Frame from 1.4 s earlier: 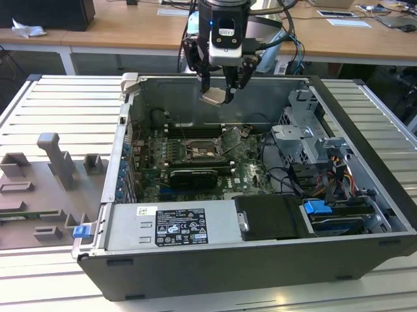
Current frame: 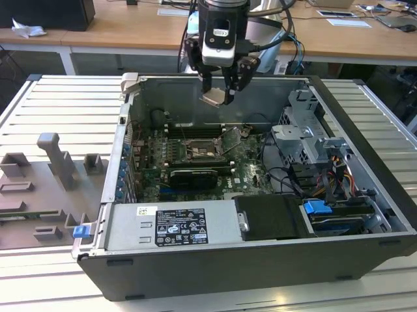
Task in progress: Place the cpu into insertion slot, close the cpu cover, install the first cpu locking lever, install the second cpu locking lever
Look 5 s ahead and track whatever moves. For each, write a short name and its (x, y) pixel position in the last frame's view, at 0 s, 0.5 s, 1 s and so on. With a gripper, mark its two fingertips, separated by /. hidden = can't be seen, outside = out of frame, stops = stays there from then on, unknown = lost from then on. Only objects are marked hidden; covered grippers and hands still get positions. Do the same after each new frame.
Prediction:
silver CPU chip: (215, 97) (215, 98) (215, 98) (215, 99) (215, 100) (216, 101) (216, 102) (215, 107) (215, 111) (214, 116) (215, 118)
gripper: (227, 104)/(208, 95) (227, 105)/(209, 95) (227, 106)/(210, 96) (227, 107)/(211, 96) (227, 108)/(212, 97) (226, 109)/(212, 97) (226, 111)/(213, 99) (225, 116)/(213, 103) (223, 122)/(214, 109) (222, 126)/(215, 113) (222, 128)/(215, 114)

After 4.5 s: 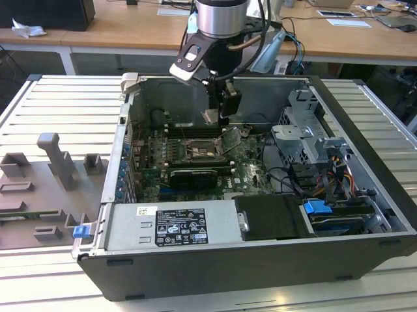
silver CPU chip: (214, 116) (215, 118) (215, 119) (215, 121) (215, 123) (209, 127) (207, 130) (207, 132) (207, 133) stops
gripper: (222, 126)/(215, 113) (222, 128)/(215, 114) (221, 129)/(216, 115) (221, 131)/(217, 116) (219, 134)/(216, 120) (211, 138)/(209, 124) (211, 140)/(209, 126) (211, 143)/(208, 128) (211, 145)/(208, 130) stops

